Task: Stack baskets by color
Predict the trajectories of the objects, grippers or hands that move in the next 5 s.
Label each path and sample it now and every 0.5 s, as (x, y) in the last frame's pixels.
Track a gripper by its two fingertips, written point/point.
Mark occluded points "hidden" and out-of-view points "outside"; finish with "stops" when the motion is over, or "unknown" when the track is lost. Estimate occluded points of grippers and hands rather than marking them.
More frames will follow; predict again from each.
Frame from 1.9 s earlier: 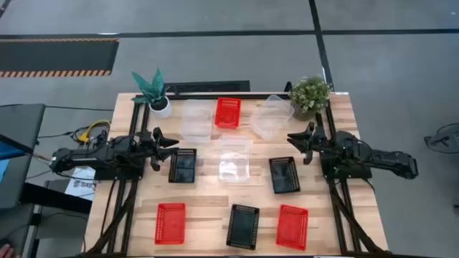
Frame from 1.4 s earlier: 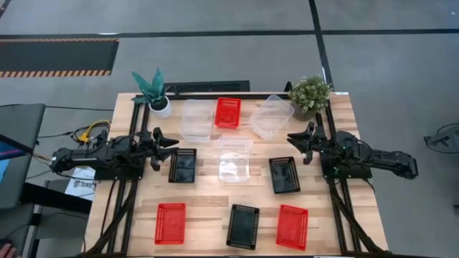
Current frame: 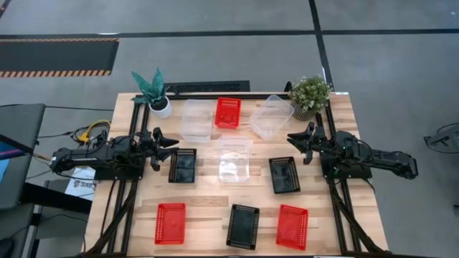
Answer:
robot's left gripper: (179, 143)/(179, 149) (179, 142)/(179, 147) (179, 141)/(179, 144) (174, 130)/(174, 130) (164, 117)/(160, 117) (168, 109)/(165, 110) (176, 119)/(180, 121) (179, 120)/(182, 122) stops
robot's right gripper: (287, 139)/(287, 135) (287, 139)/(287, 135) (287, 139)/(287, 134) (287, 137)/(288, 134) (302, 120)/(300, 116) (294, 113)/(295, 110) (283, 144)/(289, 143) (253, 154)/(259, 152) (246, 161)/(251, 159) (248, 144)/(254, 142) (259, 118)/(264, 117)

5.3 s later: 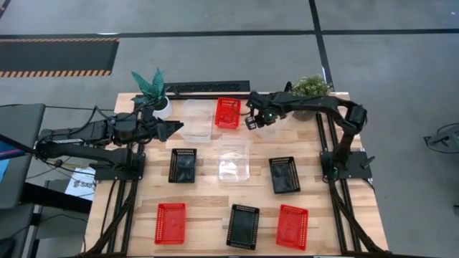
clear plastic basket: (271, 118) (267, 124) (266, 126) (262, 126) (259, 122) stops
clear plastic basket: (234, 158) (234, 158) (234, 158) (234, 158) (234, 158) (234, 158) (234, 158) (233, 163) (241, 149) (260, 105) (261, 114)
robot's right gripper: (257, 126)/(261, 125) (260, 137)/(264, 134) (290, 126)/(295, 124) (286, 118)/(291, 116) (272, 107)/(276, 105) (256, 139)/(260, 137) (246, 160)/(255, 157) (246, 163)/(249, 162) (243, 154)/(243, 154) (272, 113)/(272, 113) (271, 121)/(271, 121)

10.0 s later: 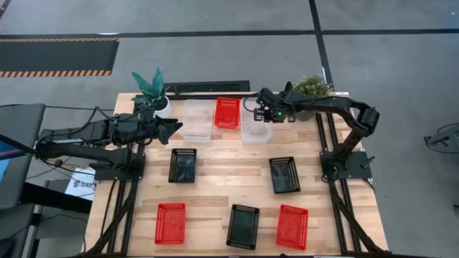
clear plastic basket: (256, 121) (256, 121) (256, 121) (257, 121) (259, 120) (260, 119) (260, 117) (260, 115) stops
robot's right gripper: (265, 119)/(271, 120) (254, 106)/(262, 107) (234, 117)/(240, 116) (236, 116)/(240, 115) (241, 102)/(245, 101) (254, 138)/(257, 135) (265, 137)/(268, 134) (270, 130)/(273, 126) (231, 130)/(235, 127) (207, 135)/(212, 129) (202, 142)/(203, 134)

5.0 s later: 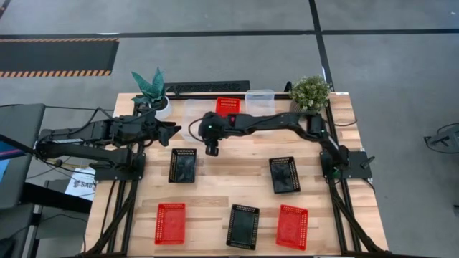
clear plastic basket: (198, 120) (205, 106) (213, 91) (228, 92) (245, 97) (261, 102) (264, 103) (264, 103) stops
robot's right gripper: (202, 142)/(203, 134) (209, 139)/(209, 139) (210, 120)/(210, 120) (270, 96)/(270, 96) (273, 112)/(273, 112) (272, 122)/(272, 122) (275, 119)/(275, 119) (272, 123)/(272, 123) (274, 122)/(274, 122) (273, 120)/(273, 119) (273, 121)/(272, 118)

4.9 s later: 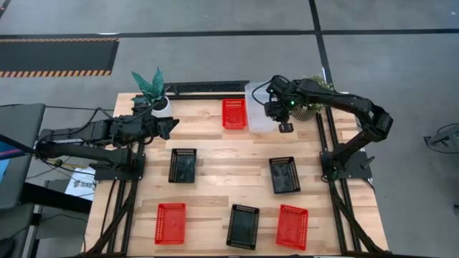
robot's left gripper: (173, 118)/(178, 120) (173, 118)/(178, 120) (174, 120)/(179, 122) (174, 120)/(179, 122) (174, 120)/(179, 122) (174, 120)/(179, 122) (174, 120)/(179, 123) (174, 120)/(179, 123) (174, 125)/(179, 128) (167, 137)/(173, 139) (159, 145)/(166, 146)
robot's right gripper: (273, 121)/(272, 118) (272, 119)/(272, 112) (289, 130)/(295, 124) (295, 151)/(304, 148) (292, 153)/(302, 151) (290, 168)/(300, 165) (288, 175)/(296, 174) (286, 172)/(293, 171) (285, 171)/(292, 169) (277, 168)/(283, 166) (245, 150)/(250, 149)

